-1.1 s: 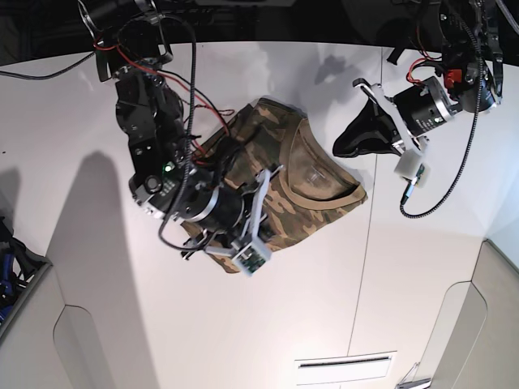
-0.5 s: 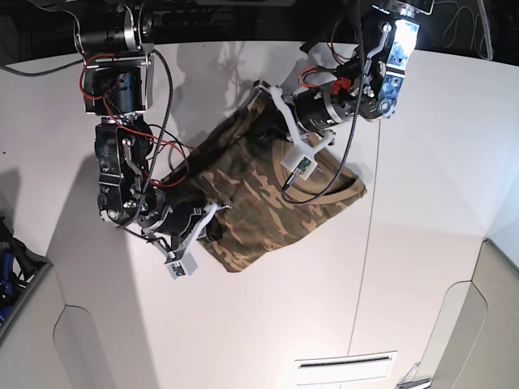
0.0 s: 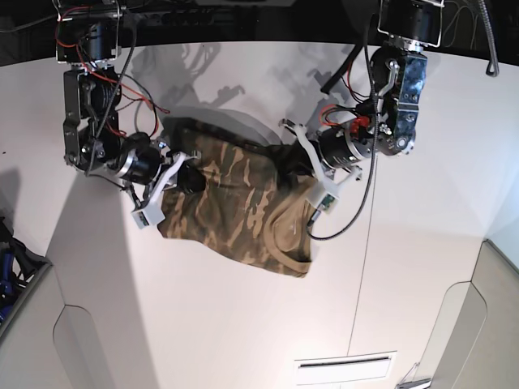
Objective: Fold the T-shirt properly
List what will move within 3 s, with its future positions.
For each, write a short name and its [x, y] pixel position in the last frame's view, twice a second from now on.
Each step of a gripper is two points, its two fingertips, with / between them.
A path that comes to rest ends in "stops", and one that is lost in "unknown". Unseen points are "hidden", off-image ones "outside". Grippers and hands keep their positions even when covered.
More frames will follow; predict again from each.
camouflage T-shirt: [240, 199] [244, 183] [247, 172] [251, 175] [257, 180] stops
robot's left gripper: [278, 167]/[277, 166] [312, 214]/[311, 213] [308, 164]/[307, 163] [290, 174]/[289, 173] [346, 183]/[345, 182] [386, 69]/[385, 68] outside
robot's right gripper: [202, 187]/[202, 187] [247, 136]/[247, 136] [173, 173]/[172, 173] [176, 142]/[176, 142] [194, 130]/[194, 130] [172, 34]/[172, 34] outside

